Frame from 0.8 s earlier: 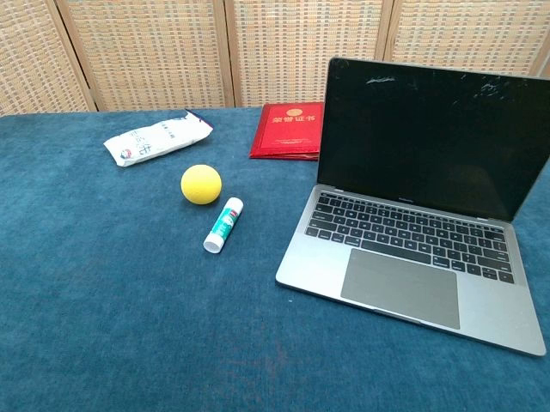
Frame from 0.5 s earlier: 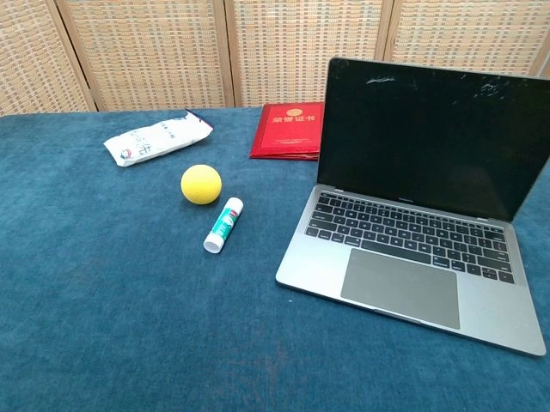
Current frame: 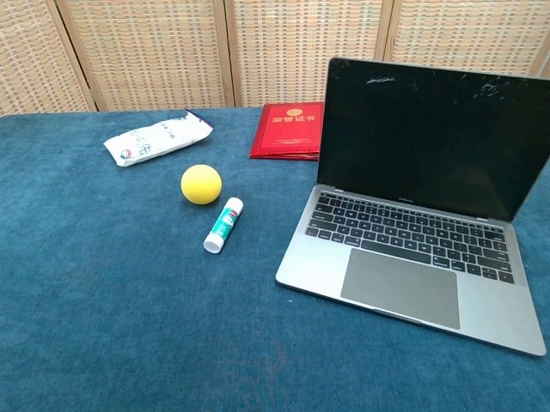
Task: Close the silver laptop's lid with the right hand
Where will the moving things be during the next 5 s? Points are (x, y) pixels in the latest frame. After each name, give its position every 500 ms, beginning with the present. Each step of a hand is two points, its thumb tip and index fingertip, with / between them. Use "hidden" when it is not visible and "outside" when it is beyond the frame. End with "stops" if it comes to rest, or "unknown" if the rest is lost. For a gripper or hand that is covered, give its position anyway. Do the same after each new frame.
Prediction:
silver laptop: (420, 206) (420, 206) (420, 206) (420, 206) (420, 208) (420, 221) (417, 246) (414, 263) stops
right robot hand: outside outside outside (547, 75)/(496, 73) (547, 89)/(489, 88) (548, 124)/(479, 123) (548, 173)/(474, 173) (548, 221)/(473, 216) (548, 262)/(475, 254) (548, 301)/(477, 286) (548, 313)/(477, 290)

